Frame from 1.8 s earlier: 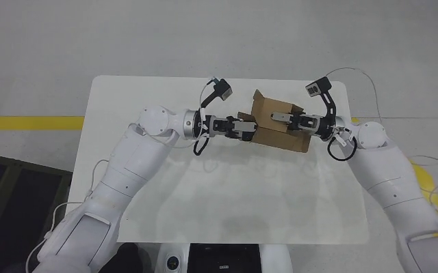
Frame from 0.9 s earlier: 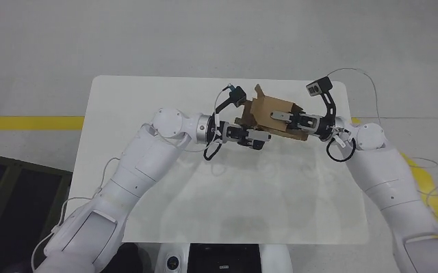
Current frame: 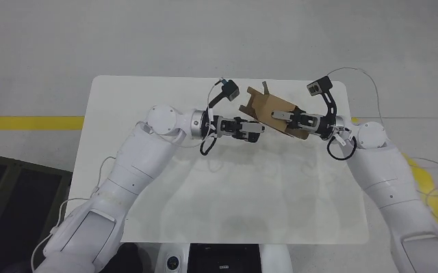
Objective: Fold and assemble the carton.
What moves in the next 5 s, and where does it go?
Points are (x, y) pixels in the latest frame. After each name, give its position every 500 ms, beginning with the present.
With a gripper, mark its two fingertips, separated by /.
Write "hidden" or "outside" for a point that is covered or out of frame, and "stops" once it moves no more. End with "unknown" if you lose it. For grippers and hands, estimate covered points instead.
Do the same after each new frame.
brown cardboard carton: (274, 115) (282, 123) (280, 126) (281, 124) (282, 123) (279, 123) (278, 121) (281, 117) (279, 117) (276, 117) (274, 117)
robot's left gripper: (260, 133)/(263, 128) (230, 114)/(233, 103) (227, 119)/(241, 108) (232, 127)/(250, 121) (235, 128)/(253, 124) (237, 126)/(254, 122) (238, 124)/(255, 121) (232, 125)/(249, 121) (239, 130)/(258, 130) (235, 121)/(252, 117) (238, 122)/(257, 121)
robot's right gripper: (271, 114)/(271, 114) (277, 120)/(277, 120) (278, 124)/(278, 124) (278, 120)/(278, 120) (278, 117)/(278, 117) (270, 123)/(270, 123) (268, 124)/(268, 124) (281, 108)/(281, 108) (279, 104)/(279, 104) (271, 114)/(271, 114) (267, 117)/(267, 117)

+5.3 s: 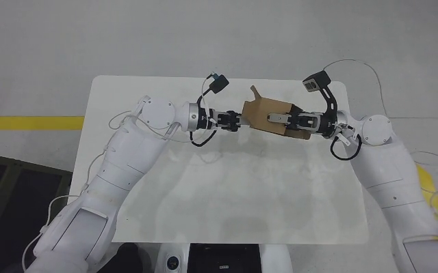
brown cardboard carton: (273, 117) (273, 119) (273, 120) (268, 133) (268, 133) (270, 128) (269, 129) (268, 130) (269, 130) (277, 124) (277, 123)
robot's left gripper: (239, 123)/(258, 122) (238, 123)/(257, 121) (237, 121)/(255, 118) (223, 107)/(238, 99) (227, 114)/(244, 108) (233, 121)/(251, 118) (235, 120)/(254, 118) (234, 120)/(253, 118) (233, 119)/(251, 117) (226, 114)/(242, 110) (229, 114)/(249, 113)
robot's right gripper: (267, 117)/(267, 117) (264, 120)/(264, 120) (265, 119)/(265, 119) (261, 135)/(261, 135) (263, 131)/(263, 131) (263, 128)/(262, 128) (260, 131)/(260, 131) (260, 131)/(260, 131) (259, 132)/(259, 132) (270, 120)/(270, 120) (266, 121)/(266, 121)

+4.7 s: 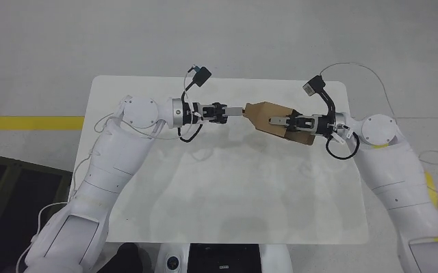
brown cardboard carton: (279, 122) (276, 123) (276, 125) (276, 126) (274, 126) (273, 127) (272, 128) stops
robot's left gripper: (227, 114)/(243, 111) (227, 112)/(250, 111) (221, 111)/(245, 109) (225, 113)/(248, 113) (230, 117)/(252, 118) (235, 122)/(252, 121) (237, 124)/(251, 123) (241, 124)/(255, 125) (243, 124)/(257, 125) (243, 124)/(256, 123) (241, 127)/(250, 125)
robot's right gripper: (268, 120)/(268, 120) (266, 121)/(266, 121) (268, 123)/(268, 123) (265, 126)/(265, 126) (266, 126)/(265, 126) (262, 127)/(262, 127) stops

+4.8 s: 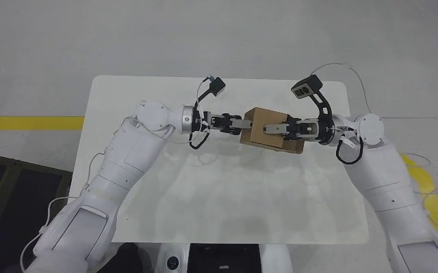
brown cardboard carton: (270, 130) (272, 131) (273, 132) (273, 133) (265, 136) (256, 137) (255, 136) (248, 143) stops
robot's left gripper: (242, 126)/(251, 124) (244, 127)/(253, 125) (245, 126)/(254, 126) (231, 111)/(243, 120) (209, 102)/(230, 130) (199, 103)/(222, 132) (198, 103)/(222, 133) (198, 108)/(211, 146) (209, 118)/(217, 158) (219, 121)/(225, 161) (226, 121)/(232, 161)
robot's right gripper: (263, 129)/(263, 129) (262, 130)/(262, 130) (262, 130)/(262, 130) (261, 133)/(261, 133) (250, 135)/(250, 135) (241, 133)/(241, 133) (239, 134)/(239, 134) (231, 142)/(231, 142) (230, 141)/(232, 146) (240, 138)/(242, 147) (256, 139)/(255, 146)

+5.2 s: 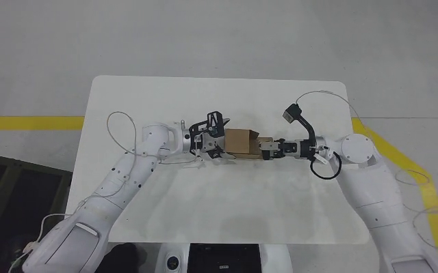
robot's right gripper: (261, 146)/(259, 150) (258, 150)/(258, 156) (255, 152)/(252, 158) (253, 147)/(247, 153) (246, 143)/(244, 150) (268, 127)/(262, 135) (255, 125)/(256, 133) (246, 141)/(249, 147) (246, 135)/(242, 145) (242, 131)/(237, 144) (240, 128)/(235, 142)

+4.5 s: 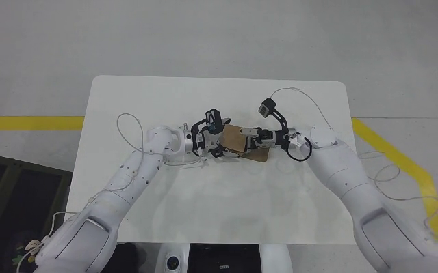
robot's right gripper: (242, 131)/(237, 144) (240, 128)/(235, 142) (250, 127)/(246, 140) (268, 131)/(266, 141) (271, 137)/(268, 150) (266, 137)/(263, 152) (271, 133)/(261, 146) (262, 135)/(255, 147) (260, 131)/(253, 144) (254, 130)/(247, 143) (249, 131)/(246, 140)

